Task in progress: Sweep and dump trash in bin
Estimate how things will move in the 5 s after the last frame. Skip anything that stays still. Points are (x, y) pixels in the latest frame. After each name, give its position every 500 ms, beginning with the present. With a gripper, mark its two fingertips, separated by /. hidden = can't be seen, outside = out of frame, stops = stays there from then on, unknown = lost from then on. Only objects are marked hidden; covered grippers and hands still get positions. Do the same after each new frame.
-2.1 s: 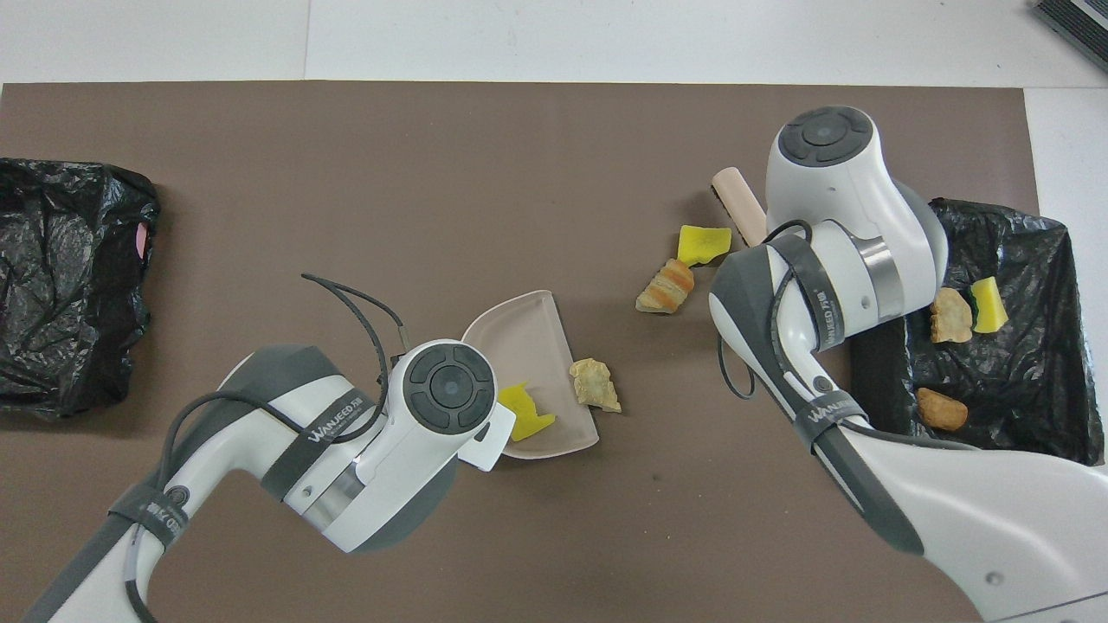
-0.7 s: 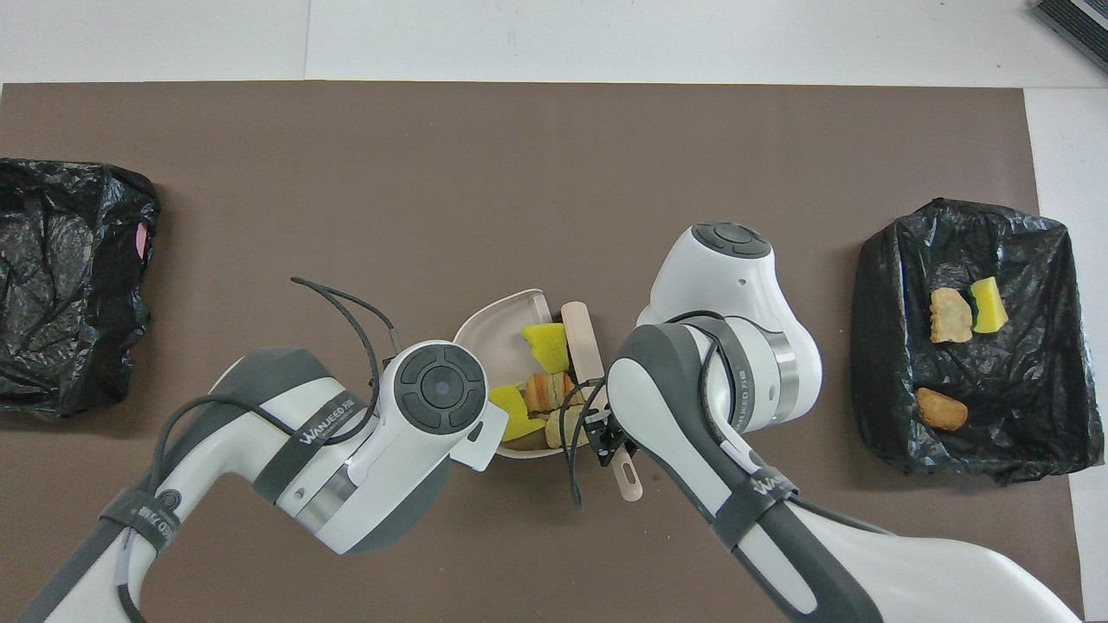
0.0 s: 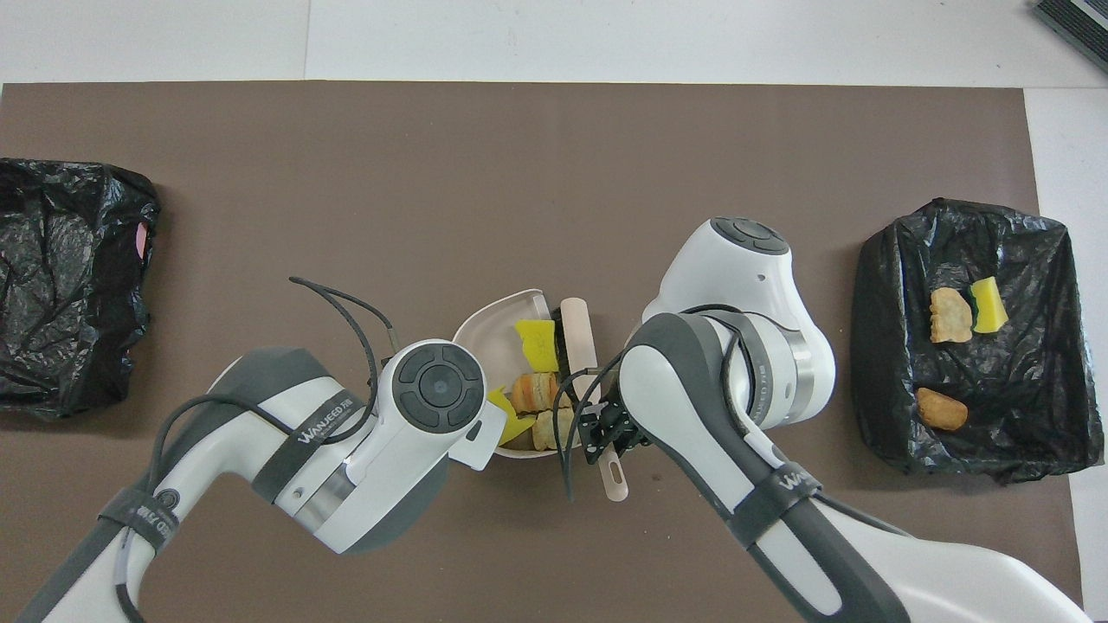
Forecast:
beige dustpan: (505, 379) (498, 382) (473, 370) (398, 323) (252, 271) (175, 248) (20, 227) hidden hidden hidden hidden
beige hand brush: (594, 400) (649, 376) (668, 374) hidden (566, 466) (558, 480) (551, 495) stops
yellow sponge piece: (538, 344) (554, 352) (540, 343) (472, 293) (335, 237) (260, 212) (72, 186) hidden hidden hidden (10, 239)
notched yellow sponge piece: (507, 415) (501, 415) (474, 401) (404, 358) (269, 313) (199, 297) (27, 282) hidden hidden hidden hidden
orange striped bread piece: (538, 391) (542, 398) (520, 387) (452, 343) (321, 296) (250, 274) (73, 251) hidden hidden hidden (29, 365)
pale bread chunk: (556, 429) (556, 437) (533, 428) (467, 388) (336, 346) (268, 325) (98, 300) hidden hidden (5, 350) (47, 292)
robot's left gripper: (404, 425)/(397, 403) (400, 414)/(396, 392) (377, 386)/(377, 363) (301, 340)/(301, 316) (156, 305)/(155, 278) outside outside outside outside outside outside
robot's right gripper: (644, 435)/(625, 436) (701, 417)/(682, 421) (696, 420)/(677, 425) (670, 437)/(650, 440) (584, 505)/(563, 505) (566, 552)/(545, 552) (562, 548)/(543, 548) (562, 555)/(539, 555) (581, 537)/(515, 537) (643, 428)/(576, 427) (737, 349)/(666, 351)

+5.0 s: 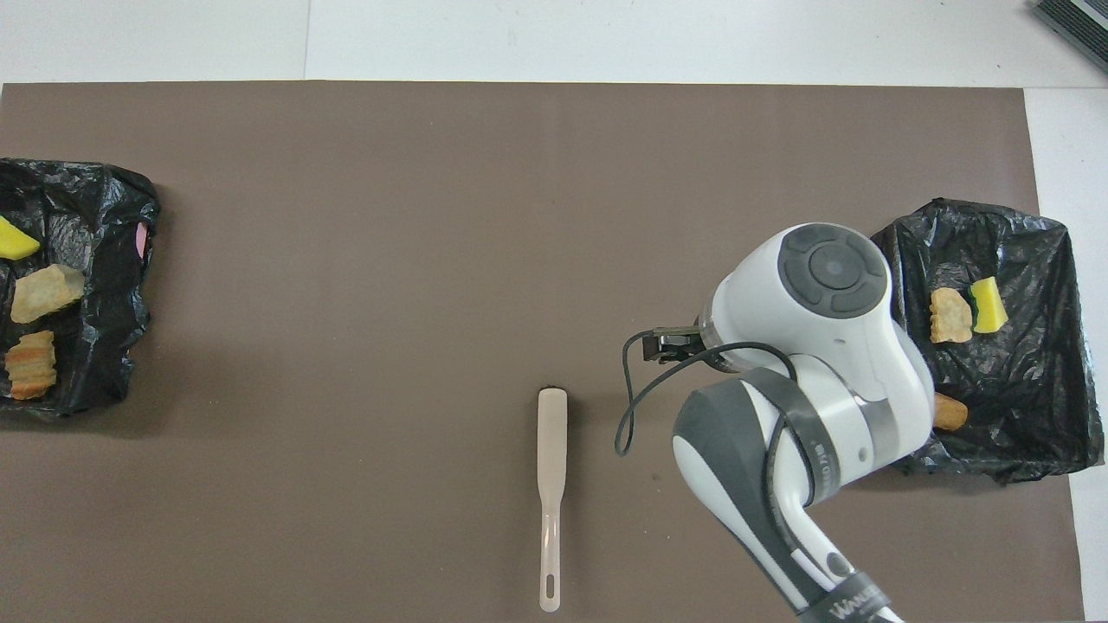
beige dustpan: hidden hidden hidden (0, 239) (26, 221) (161, 195) (340, 196) (451, 204) (509, 208) (540, 216) (555, 229)
robot's left gripper: outside outside outside outside outside (156, 266)/(137, 248) (346, 267)/(322, 261) (460, 282)/(437, 281) (527, 278)/(504, 279) (563, 293)/(542, 294) (581, 304)/(533, 304)
robot's right gripper: (732, 352)/(662, 353) (860, 307)/(783, 305) (957, 302)/(872, 296) (1072, 312)/(972, 310) outside/(1021, 338) outside/(1020, 340) stops

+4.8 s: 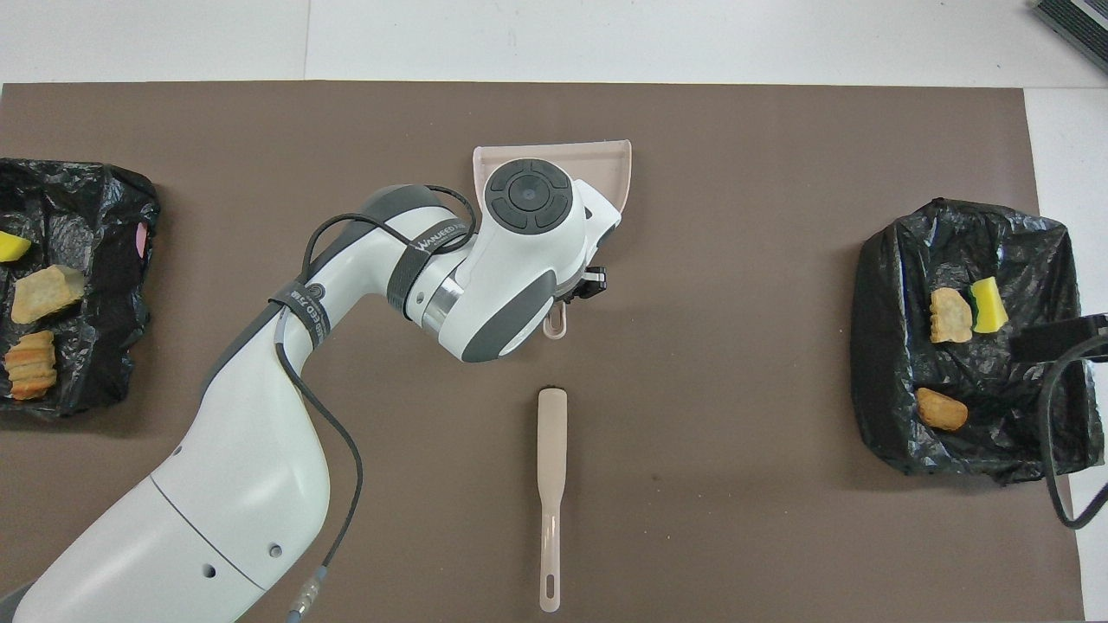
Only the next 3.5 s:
robot's left gripper: (573, 299)/(542, 299) (582, 288)/(515, 289) (499, 270)/(426, 269) (345, 279)/(259, 275) (208, 305)/(116, 294) (87, 302)/outside (46, 295)/outside (59, 303)/outside

